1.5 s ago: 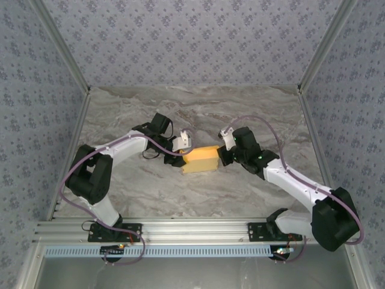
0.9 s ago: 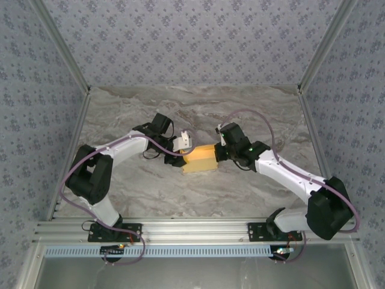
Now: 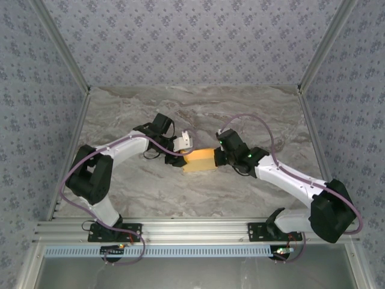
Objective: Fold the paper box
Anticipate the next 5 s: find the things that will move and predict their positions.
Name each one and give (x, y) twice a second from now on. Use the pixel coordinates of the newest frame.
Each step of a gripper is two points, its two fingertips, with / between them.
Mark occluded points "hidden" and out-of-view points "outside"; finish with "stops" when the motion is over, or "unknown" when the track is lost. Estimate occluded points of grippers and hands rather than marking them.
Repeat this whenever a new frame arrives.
robot's left gripper: (187, 154)/(188, 162) (186, 153)/(188, 163) (186, 146)/(189, 158) (178, 151)/(185, 159) (179, 156)/(182, 158) (181, 155)/(181, 155) (183, 153)/(183, 153) (183, 153)/(183, 153) (182, 158)/(183, 158) (175, 156)/(185, 158) (172, 152)/(183, 153)

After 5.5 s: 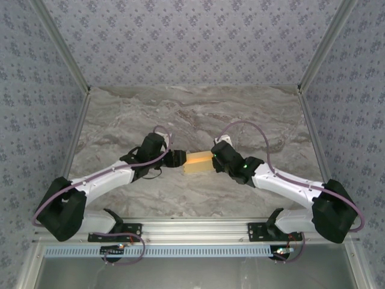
robot's left gripper: (175, 156)/(185, 156) (175, 156)/(185, 156) (176, 157)/(186, 157) (178, 157)/(186, 157) (178, 157)/(186, 157) (178, 157)/(186, 157) (179, 157)/(187, 157) (180, 158)/(187, 157) (179, 156)/(188, 155) (180, 153)/(191, 152) (182, 158)/(192, 156)
robot's right gripper: (218, 157)/(222, 156) (212, 153)/(222, 150) (215, 147)/(224, 146) (214, 149)/(220, 149) (215, 152)/(221, 152) (217, 157)/(223, 158) (217, 158)/(223, 160) (219, 160)/(221, 161) (217, 154)/(222, 155) (215, 155)/(223, 156) (212, 156)/(219, 157)

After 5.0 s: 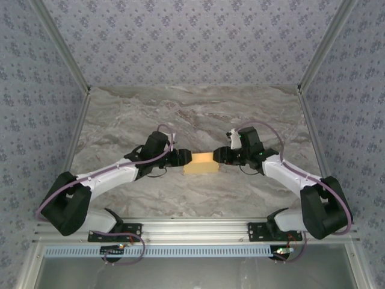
orange paper box: (201, 163) (198, 144) (197, 142) (198, 147) (197, 154) (197, 154) (194, 150) (191, 144) stops
robot's left gripper: (182, 158)/(192, 156) (178, 143)/(188, 142) (178, 138)/(188, 138) (179, 144)/(188, 145) (179, 159)/(189, 160) (174, 154)/(185, 153) (177, 150)/(187, 148) (169, 139)/(181, 137) (140, 127)/(156, 127) (102, 139)/(124, 133) (102, 143)/(123, 139)
robot's right gripper: (212, 156)/(219, 157) (208, 138)/(213, 138) (207, 137)/(213, 137) (207, 145)/(214, 144) (206, 163)/(215, 161) (208, 156)/(219, 155) (202, 150)/(211, 151) (202, 139)/(216, 139) (231, 125)/(253, 122) (266, 132)/(290, 137) (267, 142)/(289, 147)

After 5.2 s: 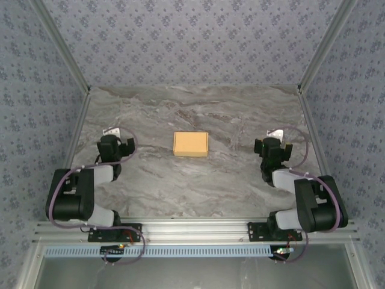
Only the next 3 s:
robot's right gripper: (263, 140)/(285, 144) (261, 136)/(282, 138) (259, 136)/(280, 138) stops

